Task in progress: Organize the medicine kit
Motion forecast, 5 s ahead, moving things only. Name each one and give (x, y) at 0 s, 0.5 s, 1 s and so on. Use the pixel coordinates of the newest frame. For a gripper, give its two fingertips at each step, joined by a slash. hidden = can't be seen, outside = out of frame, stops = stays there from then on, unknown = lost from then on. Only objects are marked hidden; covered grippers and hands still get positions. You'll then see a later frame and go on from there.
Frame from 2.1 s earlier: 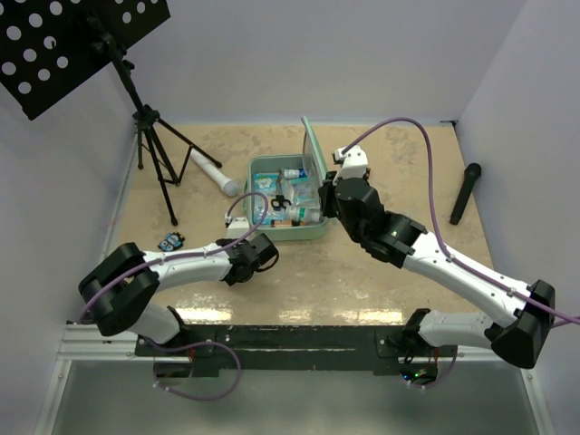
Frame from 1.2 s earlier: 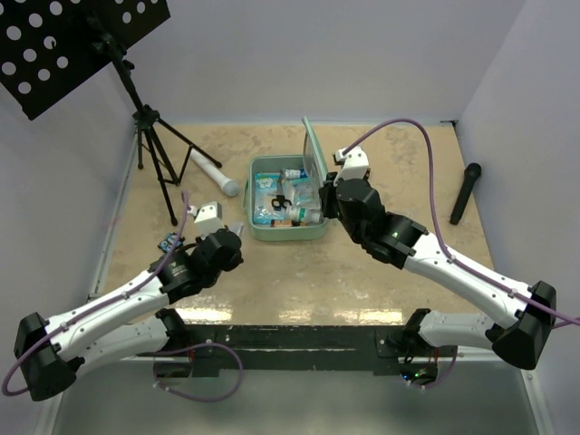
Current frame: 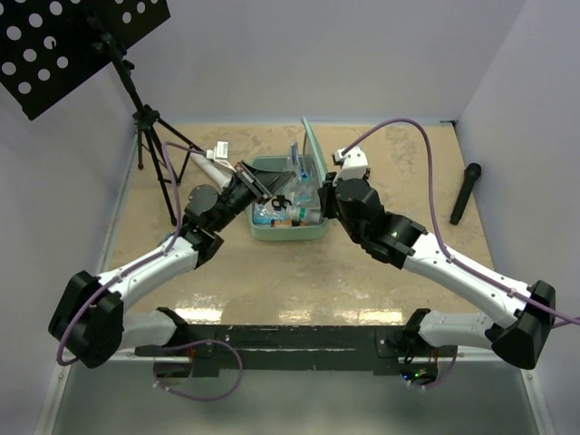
clear plastic packet: (295, 162) (300, 166) (305, 169) (308, 164) (308, 157) (309, 164) (310, 167) (310, 167) (310, 167) hidden hidden
robot's left gripper: (293, 172)/(293, 172) (299, 166)/(299, 166) (305, 173)/(305, 173) (306, 167)/(306, 167) (308, 156)/(308, 156) (310, 169)/(310, 169) (308, 175)/(312, 170) (296, 166)/(297, 166) (313, 151)/(313, 151) (315, 163)/(315, 163) (320, 163)/(320, 163)

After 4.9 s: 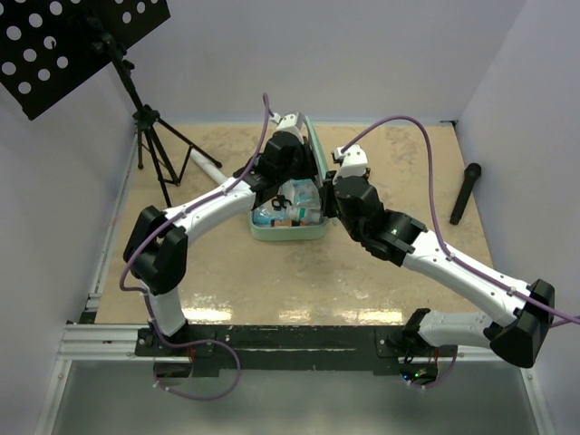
mint green medicine case: (288, 190) (288, 190) (287, 188) (286, 188) (285, 188) (285, 189) (286, 190) (286, 191) (287, 191) (291, 188) (306, 191)
robot's left gripper: (321, 163)/(321, 163) (295, 151)/(305, 151) (230, 171)/(241, 169) (219, 206)/(230, 202) (218, 213)/(229, 209) (221, 213)/(232, 208) (238, 203)/(249, 199) (244, 185)/(261, 180) (247, 190)/(261, 187) (254, 182)/(269, 182) (271, 174)/(284, 180)
robot's right gripper: (322, 190)/(324, 189) (320, 189)/(323, 189) (297, 183)/(299, 183) (272, 190)/(274, 190) (261, 197)/(263, 197) (247, 200)/(264, 195) (295, 193)/(304, 192) (321, 189)/(335, 190) (341, 204)/(350, 206) (339, 201)/(348, 203) (340, 213)/(350, 214)

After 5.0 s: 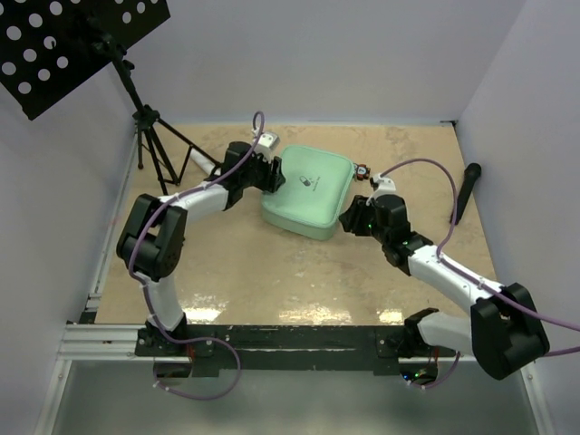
mint green medicine case: (307, 191) (307, 191) (306, 190) (300, 186) (289, 181) stops
robot's left gripper: (272, 174)/(284, 180) (270, 173)/(282, 179) (272, 171)/(283, 177) (265, 161)/(278, 166) (252, 154)/(266, 157) (248, 164)/(263, 166) stops
robot's right gripper: (340, 216)/(350, 216) (339, 218)/(349, 219) (338, 216)/(349, 217) (325, 207)/(335, 208) (319, 200)/(330, 200) (321, 210)/(332, 209) (318, 219)/(329, 218) (317, 210)/(327, 209) (319, 208)/(326, 207) (325, 198)/(339, 200) (319, 206)/(338, 212)

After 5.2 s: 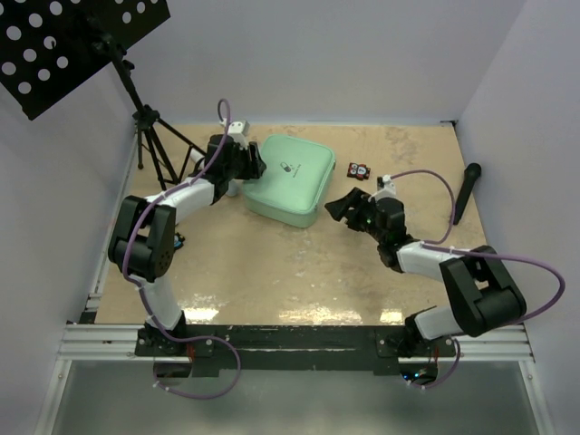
robot's left gripper: (252, 165)/(265, 166) (253, 169)/(267, 169) (253, 177)/(266, 177) (250, 173)/(264, 172) (245, 170)/(259, 167) (243, 174)/(257, 171) (246, 175)/(259, 171) stops
robot's right gripper: (326, 204)/(342, 211) (323, 206)/(333, 211) (318, 214)/(324, 224) (311, 186)/(321, 186) (319, 198)/(348, 201) (318, 213)/(339, 213) (315, 212)/(332, 213) (316, 210)/(328, 210) (318, 203)/(325, 203) (317, 204)/(324, 204) (325, 189)/(335, 191)

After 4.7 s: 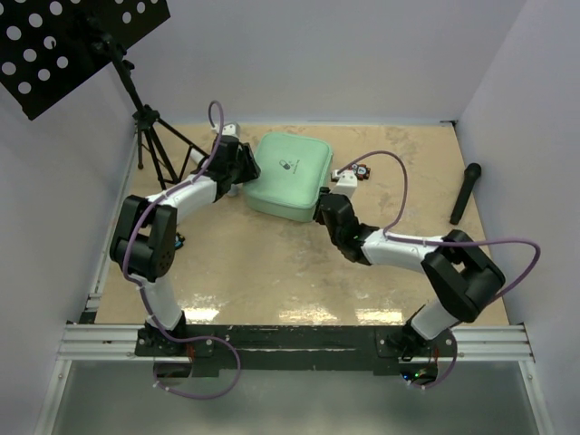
mint green medicine case: (288, 177) (291, 174) (300, 168) stops
robot's left gripper: (247, 173)/(259, 170) (250, 168)/(262, 166) (260, 153)/(272, 153) (264, 146)/(275, 149) (266, 146)/(276, 149) stops
robot's right gripper: (318, 201)/(327, 202) (325, 191)/(334, 193) (317, 196)/(330, 198) (313, 194)/(326, 194) (317, 194)/(327, 194) (316, 198)/(326, 198) (314, 199)/(323, 199) (315, 197)/(327, 196) (315, 192)/(323, 191) (314, 194)/(323, 192) (311, 195)/(320, 193)

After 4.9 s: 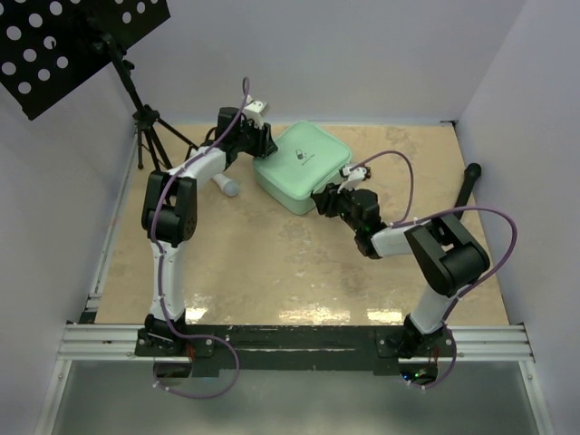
robot's right gripper: (312, 194)/(321, 192) (309, 198)/(317, 196) (304, 202)/(313, 199) (302, 200)/(315, 197) (303, 195)/(313, 192) (304, 195)/(311, 193) (306, 202)/(317, 200) (300, 213)/(320, 208) (300, 204)/(312, 200) (302, 204)/(309, 202) (305, 204)/(306, 204)

